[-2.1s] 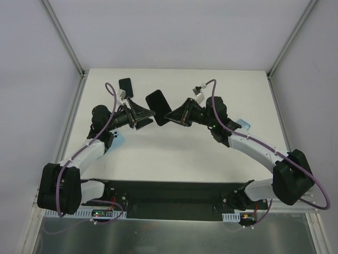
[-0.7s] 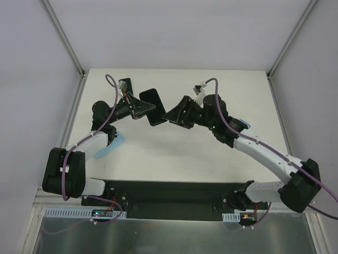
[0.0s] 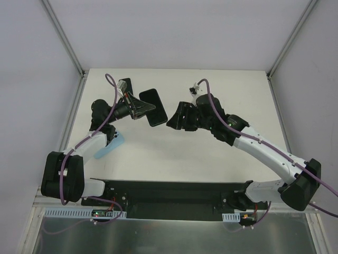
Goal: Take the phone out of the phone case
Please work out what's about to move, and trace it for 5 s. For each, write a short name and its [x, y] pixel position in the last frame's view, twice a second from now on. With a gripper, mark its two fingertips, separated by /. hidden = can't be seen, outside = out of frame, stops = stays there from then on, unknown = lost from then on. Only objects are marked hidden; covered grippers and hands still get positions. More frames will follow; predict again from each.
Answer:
teal phone with black screen: [154, 107] [153, 107] [149, 102] [147, 97] [146, 104] [149, 109] [150, 111] [149, 110] [146, 106] [141, 102] [158, 100]
black phone case: [154, 107] [153, 107] [149, 102] [147, 97] [146, 104] [149, 109] [150, 111] [149, 110] [146, 106] [142, 102] [158, 100]
robot's left gripper: [155, 107]/[155, 106] [155, 106]/[154, 106] [153, 100]/[152, 99] [150, 95]/[150, 94] [151, 101]/[150, 100] [155, 105]/[154, 104] [155, 107]/[155, 105] [156, 107]/[155, 106] [152, 102]/[151, 101] [145, 98]/[144, 97] [155, 114]/[153, 105]
robot's right gripper: [168, 123]/[177, 124] [162, 117]/[163, 117] [158, 109]/[159, 109] [153, 107]/[153, 107] [152, 118]/[152, 118] [152, 125]/[152, 125] [152, 128]/[152, 128] [152, 128]/[152, 127] [150, 117]/[150, 118] [143, 107]/[144, 109] [154, 107]/[155, 107]

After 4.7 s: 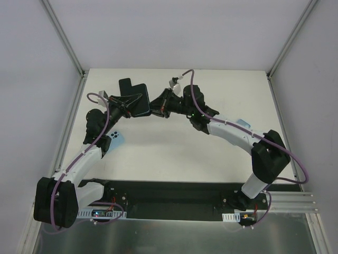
teal phone with black screen: [139, 100] [174, 100] [179, 120] [178, 138] [170, 137] [165, 138] [188, 139] [186, 140] stops
black phone case: [140, 100] [174, 100] [179, 120] [179, 138] [170, 137] [166, 138] [189, 139] stops
robot's left gripper: [144, 97]/[143, 96] [157, 128]/[158, 118] [153, 139]/[160, 128] [154, 147]/[163, 138] [159, 150]/[168, 144] [158, 150]/[167, 145] [159, 147]/[168, 142] [162, 152]/[171, 148] [172, 148]/[181, 145] [178, 148]/[184, 146] [183, 146]/[186, 146]
robot's right gripper: [143, 107]/[143, 107] [176, 107]/[177, 108] [191, 138]/[192, 138] [180, 145]/[181, 145] [168, 144]/[169, 143] [168, 144]/[169, 143] [194, 145]/[195, 145] [187, 146]/[188, 145] stops

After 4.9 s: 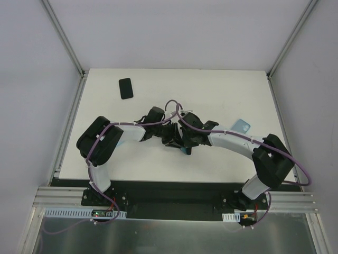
teal phone with black screen: [185, 139] [186, 141] [182, 136] [152, 112] [119, 96] [105, 94] [102, 99] stops
black phone case: [187, 139] [189, 141] [198, 136] [212, 133] [227, 136] [245, 144] [258, 153] [259, 158] stops
phone in light blue case: [108, 144] [108, 144] [108, 144] [108, 144] [108, 144] [108, 144] [108, 144] [108, 144] [108, 144] [111, 143] [119, 138]
robot's left gripper: [183, 146]/[186, 145] [183, 148]/[184, 148] [178, 142]/[178, 142] [156, 120]/[157, 120] [113, 103]/[113, 103] [100, 100]/[100, 100] [99, 104]/[113, 105] [95, 107]/[112, 104] [101, 149]/[117, 139] [95, 166]/[104, 149] [109, 151]/[122, 139]
robot's right gripper: [186, 145]/[187, 145] [187, 147]/[188, 147] [202, 142]/[203, 142] [222, 137]/[223, 137] [228, 143]/[229, 143] [245, 149]/[246, 150] [252, 152]/[260, 164] [256, 146]/[267, 162] [232, 137]/[249, 147] [226, 139]/[243, 147] [225, 139]/[242, 147]

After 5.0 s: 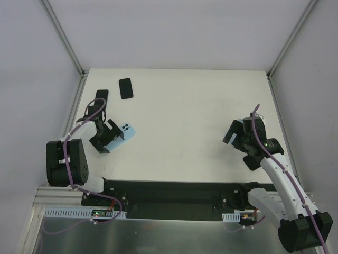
phone in light blue case: [119, 138] [122, 135] [124, 133] [124, 133] [123, 131] [123, 130] [122, 130] [122, 129] [125, 130] [138, 132] [151, 135]
robot's left gripper: [111, 150]/[124, 138] [124, 130]/[139, 123] [115, 132]/[132, 134] [114, 134]/[131, 137] [126, 131]/[131, 132] [126, 130]/[142, 129] [115, 135]/[132, 137] [112, 137]/[129, 138] [118, 137]/[132, 138] [139, 141]/[152, 143] [153, 142]/[166, 144]
robot's right gripper: [225, 139]/[242, 147] [223, 139]/[240, 147] [222, 140]/[238, 148] [220, 138]/[237, 146] [220, 138]/[237, 146] [206, 137]/[221, 144] [203, 138]/[219, 144] [203, 138]/[219, 145] [203, 138]/[219, 144] [199, 137]/[215, 144] [173, 133]/[185, 143]

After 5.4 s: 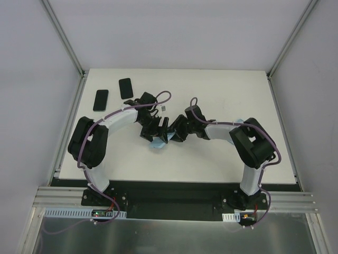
phone in light blue case: [163, 137] [165, 137] [167, 133] [173, 138] [175, 136] [177, 136] [174, 138] [166, 135] [171, 124] [175, 114] [174, 112]
robot's left gripper: [155, 141]/[168, 142] [159, 136]/[172, 140] [160, 133]/[173, 141] [165, 134]/[176, 143] [168, 136]/[177, 145] [174, 139]/[175, 139] [171, 140]/[172, 141] [160, 139]/[161, 139] [166, 128]/[167, 128] [170, 120]/[170, 119] [170, 118]/[170, 117]
robot's right gripper: [164, 132]/[168, 137] [166, 134]/[167, 135] [170, 128]/[172, 129] [176, 136]/[178, 137] [179, 133]/[180, 134] [180, 133]/[181, 134] [173, 127]/[188, 135] [184, 108]/[200, 118] [186, 122]/[195, 130] [181, 109]/[184, 114] [180, 103]/[180, 104]

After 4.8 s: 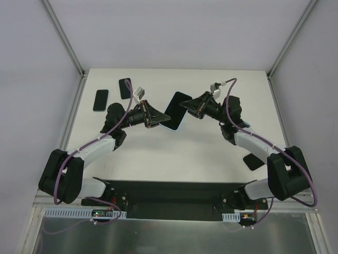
phone in light blue case: [176, 111] [172, 112] [168, 114] [167, 116] [165, 114] [165, 112] [164, 111] stops
robot's left gripper: [170, 118]/[170, 118] [171, 117]/[171, 112] [173, 112]/[173, 111] [172, 112]/[172, 112] [170, 111]/[170, 110] [170, 107]/[170, 106] stops
robot's right gripper: [180, 104]/[180, 105] [177, 103]/[177, 104] [169, 107]/[169, 108] [168, 105]/[170, 111] [180, 109]/[183, 114] [169, 123]/[170, 125] [166, 123]/[166, 123] [164, 123]/[164, 123] [164, 125]/[169, 128] [173, 128]/[182, 128] [175, 128]/[184, 130]

